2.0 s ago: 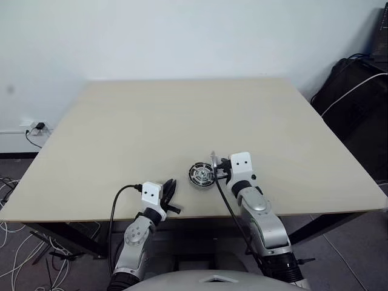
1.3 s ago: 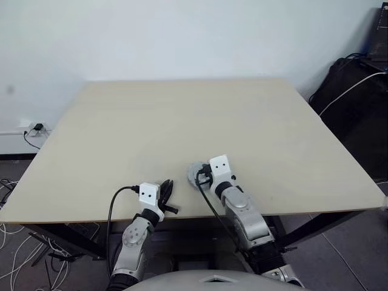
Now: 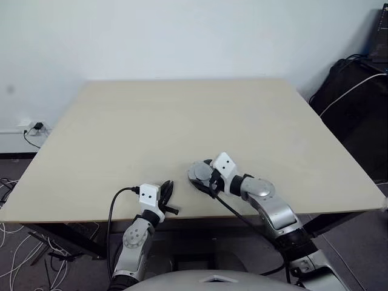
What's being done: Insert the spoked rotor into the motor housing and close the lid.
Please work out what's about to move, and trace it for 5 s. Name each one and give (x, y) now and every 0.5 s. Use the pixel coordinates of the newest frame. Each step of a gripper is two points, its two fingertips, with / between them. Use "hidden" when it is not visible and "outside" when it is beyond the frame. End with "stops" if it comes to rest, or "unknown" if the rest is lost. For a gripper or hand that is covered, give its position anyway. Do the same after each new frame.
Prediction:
left gripper: (169, 180)/(173, 181) (169, 181)/(172, 182) (168, 181)/(171, 182) (168, 181)/(171, 182) (168, 181)/(171, 182) (168, 181)/(171, 182) (168, 178)/(171, 179) (173, 164)/(177, 165) (194, 157)/(196, 159) (195, 164)/(198, 166) (195, 167)/(197, 169)

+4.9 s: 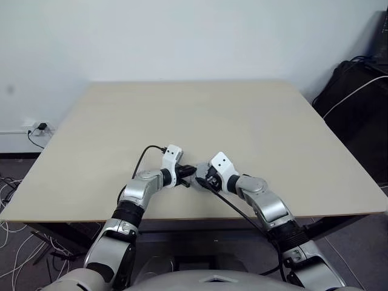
left gripper: (195, 167)/(197, 169) (196, 168)/(198, 170) (197, 168)/(199, 170) (198, 168)/(200, 170) (198, 168)/(200, 170) (197, 168)/(199, 170) (195, 168)/(198, 170) (194, 168)/(196, 170) (192, 168)/(195, 170) (191, 169)/(193, 170) (187, 159)/(189, 161)
right gripper: (195, 178)/(210, 165) (196, 178)/(212, 165) (209, 186)/(226, 172) (216, 170)/(233, 167) (209, 177)/(214, 179) (209, 175)/(213, 181) (207, 172)/(213, 179) (207, 172)/(213, 180) (207, 174)/(212, 182) stops

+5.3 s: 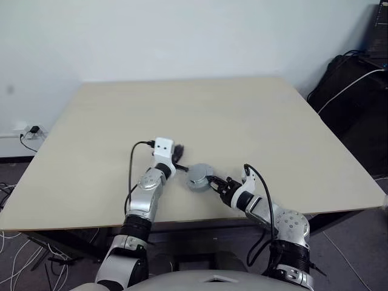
round gray lid: (200, 175) (202, 165) (199, 162) (195, 161) (185, 172) (184, 174) (183, 175) (174, 166) (164, 159) (160, 155) (157, 151)
round motor housing: (200, 179) (202, 169) (199, 167) (196, 165) (185, 177) (184, 179) (183, 180) (174, 170) (164, 162) (160, 158) (157, 154)
left gripper: (180, 145)/(184, 147) (169, 155)/(170, 158) (175, 164)/(175, 169) (180, 173)/(179, 179) (183, 173)/(182, 187) (184, 174)/(182, 187) (184, 175)/(181, 188) (176, 165)/(174, 177) (166, 156)/(164, 167) (164, 150)/(162, 160) (162, 144)/(160, 154)
right gripper: (206, 176)/(210, 184) (210, 167)/(212, 176) (208, 165)/(210, 175) (204, 164)/(207, 175) (195, 174)/(198, 184) (194, 176)/(198, 186) (194, 172)/(199, 184) (196, 172)/(210, 173) (199, 177)/(219, 170) (198, 180)/(219, 172) (198, 183)/(218, 175)

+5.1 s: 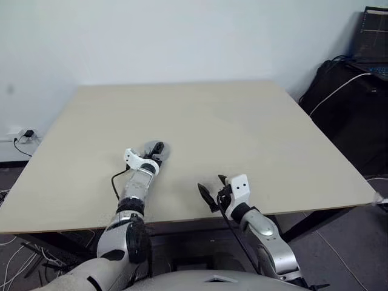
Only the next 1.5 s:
left gripper: (161, 142)/(160, 153) (149, 174)/(165, 175) (135, 170)/(158, 170) (131, 168)/(155, 167)
right gripper: (198, 183)/(218, 175) (201, 179)/(222, 173) (235, 176)/(261, 177) (239, 177)/(265, 180)

